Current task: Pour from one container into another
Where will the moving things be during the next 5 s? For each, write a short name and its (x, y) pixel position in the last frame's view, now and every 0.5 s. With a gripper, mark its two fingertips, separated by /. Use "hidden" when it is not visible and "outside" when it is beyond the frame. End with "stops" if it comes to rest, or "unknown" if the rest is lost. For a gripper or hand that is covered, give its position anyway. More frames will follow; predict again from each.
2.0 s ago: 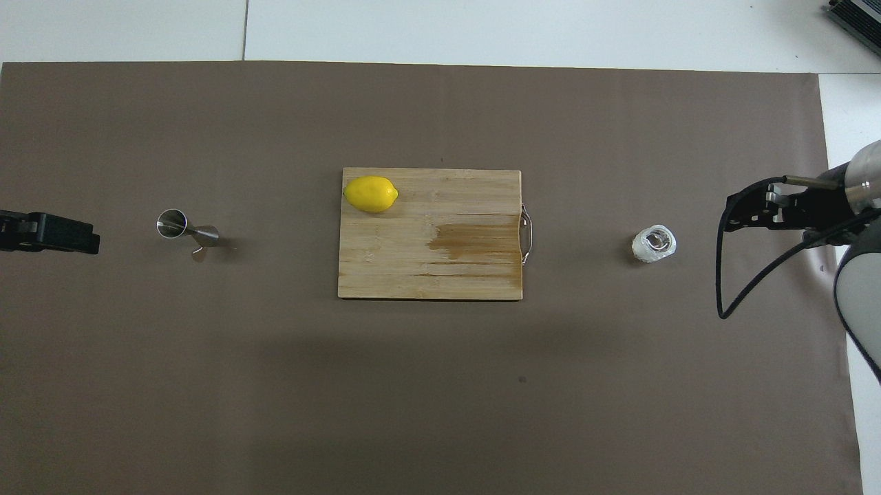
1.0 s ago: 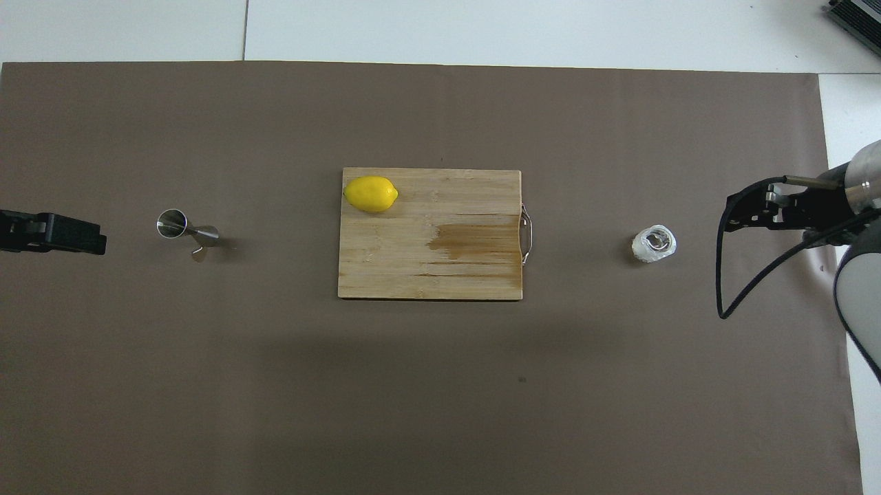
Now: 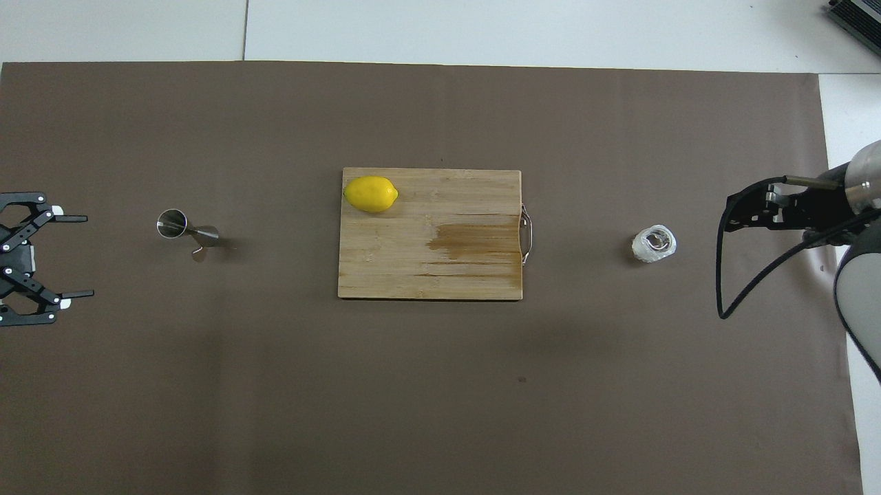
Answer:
robot's left gripper: (75, 218)/(84, 286) (84, 205)/(117, 251) (108, 208)/(147, 239) (132, 203)/(171, 230) (143, 204)/(181, 231) (144, 206)/(182, 233) (153, 207)/(189, 232) (158, 212)/(190, 234) (160, 212)/(190, 233) (165, 213)/(188, 230) (167, 213)/(187, 228)

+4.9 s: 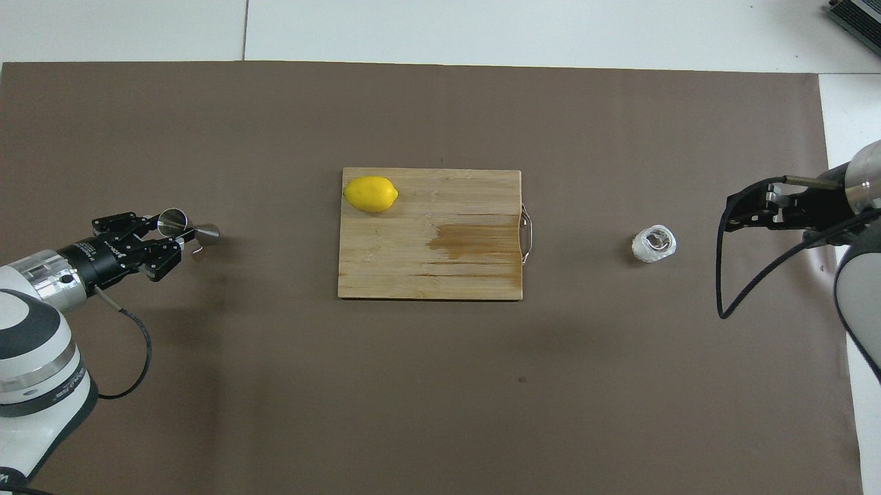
steel jigger: (187, 227) (215, 212) (280, 179) (347, 153) (394, 164) (456, 206) (472, 221) stops
robot's left gripper: (168, 214)/(188, 229) (179, 190)/(200, 207) (262, 155)/(282, 174) (340, 137)/(365, 153) (410, 170)/(435, 184) (453, 196)/(478, 211) (467, 209)/(490, 225) (465, 214)/(490, 231) (453, 207)/(498, 236) (438, 176)/(481, 214) (386, 148)/(406, 203)

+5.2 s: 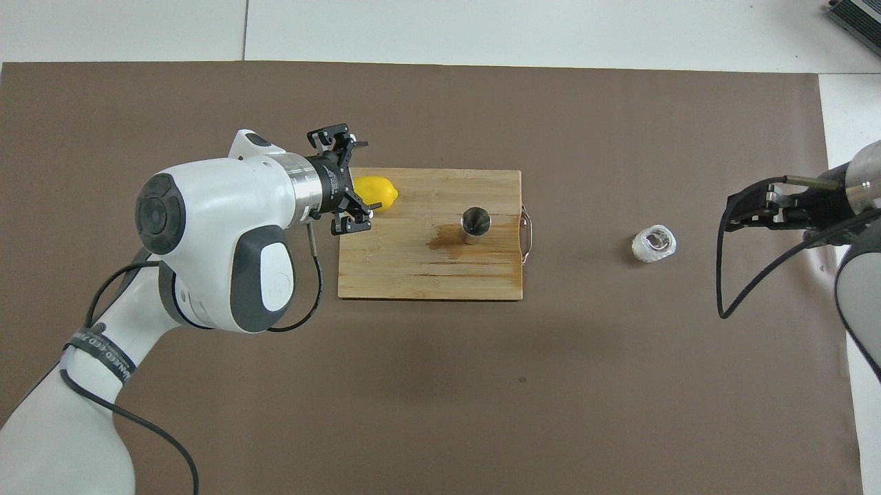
robot's left gripper: (361, 144)/(375, 200) (293, 133)/(293, 190) (257, 139)/(233, 186) (229, 148)/(185, 180) (174, 174)/(115, 192) (134, 198)/(66, 206) (104, 215)/(26, 218) (89, 221)/(8, 225) (88, 226)/(4, 229) (105, 231)/(23, 232) (100, 237)/(19, 239)
robot's right gripper: (805, 238)/(731, 223) (801, 230)/(728, 220) (771, 213)/(707, 229) (732, 196)/(697, 244) (689, 199)/(685, 252) (676, 203)/(682, 253) (680, 201)/(685, 251) (679, 202)/(687, 252) (670, 211)/(682, 259) (648, 215)/(660, 261) (645, 221)/(655, 267)

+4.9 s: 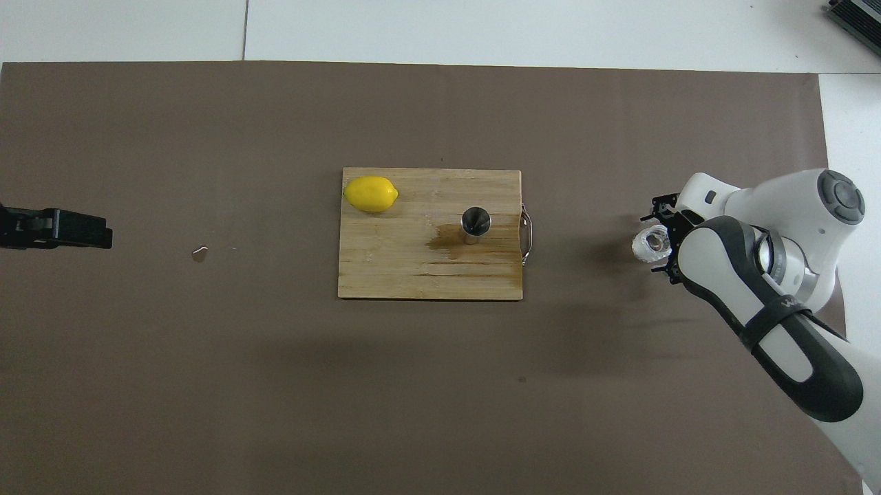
small white glass: (654, 243) (654, 243) (652, 245) (646, 240) (624, 225) (596, 216) (573, 211) (554, 208) (541, 204) (521, 201) (509, 201)
robot's right gripper: (645, 220)/(655, 265) (643, 223)/(652, 267) (641, 233)/(646, 258) (637, 229)/(641, 254) (611, 212)/(614, 239) (585, 202)/(585, 230) (565, 200)/(566, 229) (549, 194)/(549, 224) (537, 190)/(536, 220) (517, 190)/(518, 220) (504, 187)/(506, 217)

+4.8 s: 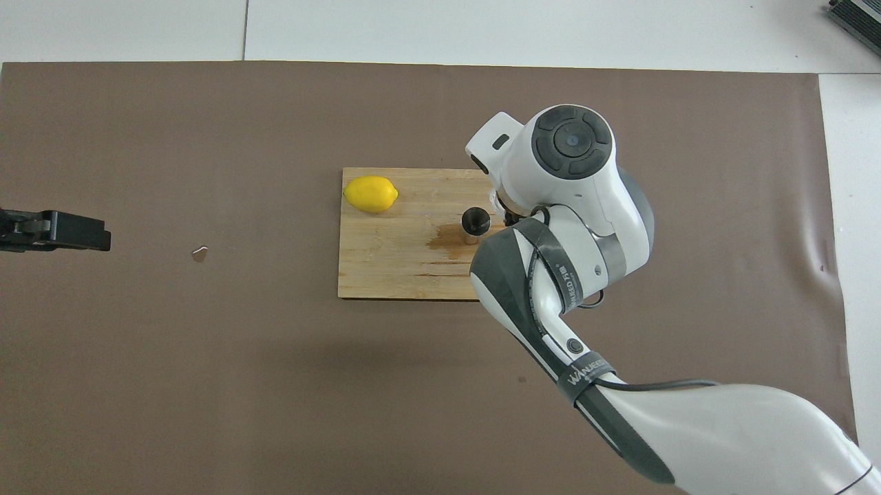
small white glass: (509, 201) hidden hidden hidden hidden hidden (566, 211) (612, 228) (632, 243) stops
robot's right gripper: (510, 187)/(510, 217) (506, 184)/(510, 214) (507, 186)/(514, 215) (502, 198)/(513, 226) (515, 192)/(524, 221) (516, 194)/(522, 224) (560, 188)/(564, 216) (607, 218)/(611, 245) (623, 221)/(630, 262) (646, 193)/(645, 246) (715, 170)/(686, 223)

